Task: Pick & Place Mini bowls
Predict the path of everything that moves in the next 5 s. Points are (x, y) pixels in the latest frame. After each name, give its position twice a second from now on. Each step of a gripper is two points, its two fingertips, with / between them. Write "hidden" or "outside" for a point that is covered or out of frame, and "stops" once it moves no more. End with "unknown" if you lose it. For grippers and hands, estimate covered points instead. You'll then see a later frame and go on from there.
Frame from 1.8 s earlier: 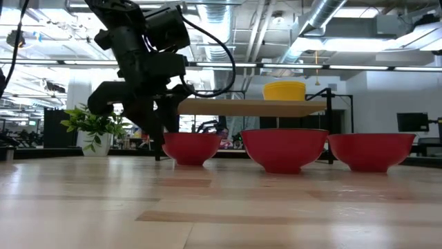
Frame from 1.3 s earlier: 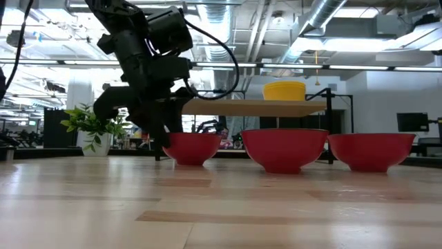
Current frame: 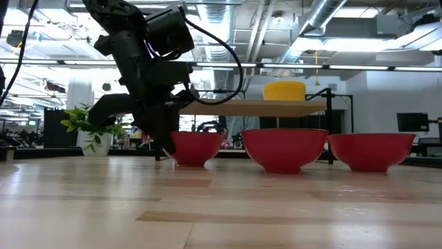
red mini bowl: (192, 148) (193, 107) (185, 57) (175, 35) (181, 45) (192, 62) (201, 69) (206, 76) (209, 87) stops
robot's left gripper: (173, 151)/(172, 152) (176, 120)/(175, 120) (181, 52)/(180, 52) (162, 33)/(162, 33) (170, 52)/(169, 53) (185, 60)/(184, 60) (189, 76)/(188, 77) (204, 78)/(203, 78) (203, 91)/(203, 91) stops
robot's right gripper: outside outside outside outside outside outside/(213, 1) (285, 37)/(295, 41) (295, 39)/(304, 42) (302, 50)/(311, 52) (300, 51)/(309, 53) (298, 52)/(308, 54)

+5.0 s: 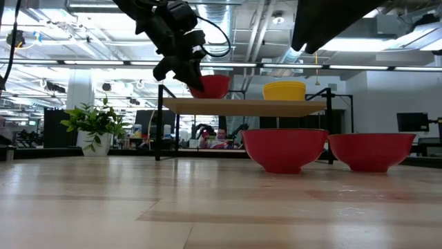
robot's left gripper: (204, 89)/(203, 90) (205, 89)/(202, 91) (204, 90)/(200, 93) (204, 90)/(200, 94) (202, 81)/(198, 84) (196, 79)/(191, 82) (186, 76)/(180, 79) (184, 59)/(179, 61) (156, 23)/(146, 15) (119, 30)/(105, 16) (141, 19)/(132, 8)
robot's right gripper: (298, 52)/(308, 54) (297, 52)/(306, 54) (301, 54)/(310, 56) (308, 58)/(317, 60) (306, 58)/(316, 60) (306, 57)/(316, 60) (315, 54)/(325, 56) (324, 56)/(334, 58) outside/(309, 2) outside outside

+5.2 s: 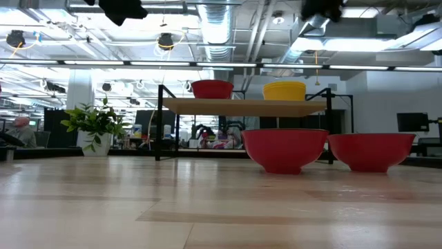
red mini bowl: (285, 150) (285, 150) (285, 150) (285, 150) (285, 150) (285, 150) (285, 150) (285, 150) (285, 150) (285, 150) (277, 143)
robot's left gripper: (147, 16)/(140, 5) (172, 16)/(166, 5) (222, 53)/(223, 48) (245, 94)/(243, 94) (246, 106)/(240, 110) (247, 112)/(236, 121) (249, 113)/(238, 121) (250, 132)/(239, 143) (253, 130)/(241, 140) (251, 132)/(244, 137) (248, 132)/(248, 133)
robot's right gripper: (301, 13)/(301, 18) (364, 53)/(363, 59) (394, 71)/(391, 75) (394, 71)/(390, 75) (394, 71)/(391, 75) stops

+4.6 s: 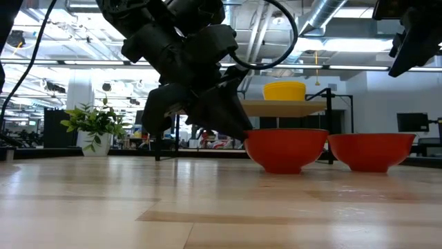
red mini bowl: (285, 150) (275, 141) (263, 99) (240, 24) (212, 25) (205, 62) (210, 71) (210, 76) (210, 81) (211, 84) (211, 84)
robot's left gripper: (250, 132)/(244, 137) (248, 132)/(248, 132) (249, 83)/(249, 83) (232, 7)/(232, 7) (209, 13)/(209, 13) (203, 52)/(203, 52) (207, 65)/(207, 65) (204, 68)/(204, 68) (205, 68)/(205, 68) (206, 75)/(206, 76) (206, 74)/(206, 75)
robot's right gripper: (397, 71)/(394, 75) (396, 71)/(394, 75) (389, 71)/(387, 75) (387, 68)/(385, 72) (373, 64)/(373, 69) (352, 71)/(353, 75) (348, 90)/(350, 93) stops

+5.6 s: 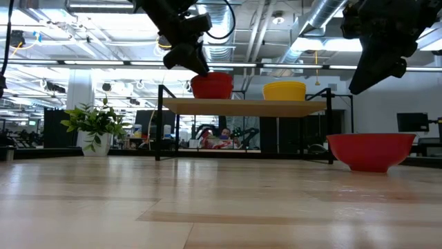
robot's left gripper: (208, 72)/(206, 76) (210, 70)/(208, 73) (210, 43)/(209, 46) (212, 15)/(214, 18) (220, 16)/(223, 21) (227, 38)/(228, 44) (226, 44)/(226, 50) (229, 44)/(230, 50) (228, 56)/(228, 62) (229, 51)/(229, 57) (226, 39)/(227, 45)
robot's right gripper: (351, 91)/(352, 93) (352, 91)/(353, 94) (352, 91)/(353, 94) (351, 91)/(352, 93) (341, 93)/(343, 94) (330, 97)/(332, 97) (329, 93)/(330, 94) stops

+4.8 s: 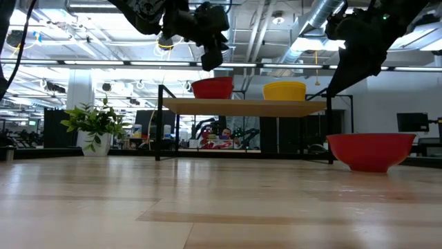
robot's left gripper: (227, 41)/(228, 47) (218, 25)/(220, 30) outside outside outside outside outside outside outside outside outside
robot's right gripper: (329, 93)/(330, 94) (310, 78)/(311, 80) (281, 23)/(284, 24) (249, 24)/(252, 22) (236, 44)/(238, 42) (233, 39)/(235, 36) (227, 54)/(229, 52) (228, 65)/(229, 62) (233, 56)/(234, 53) (243, 1)/outside outside

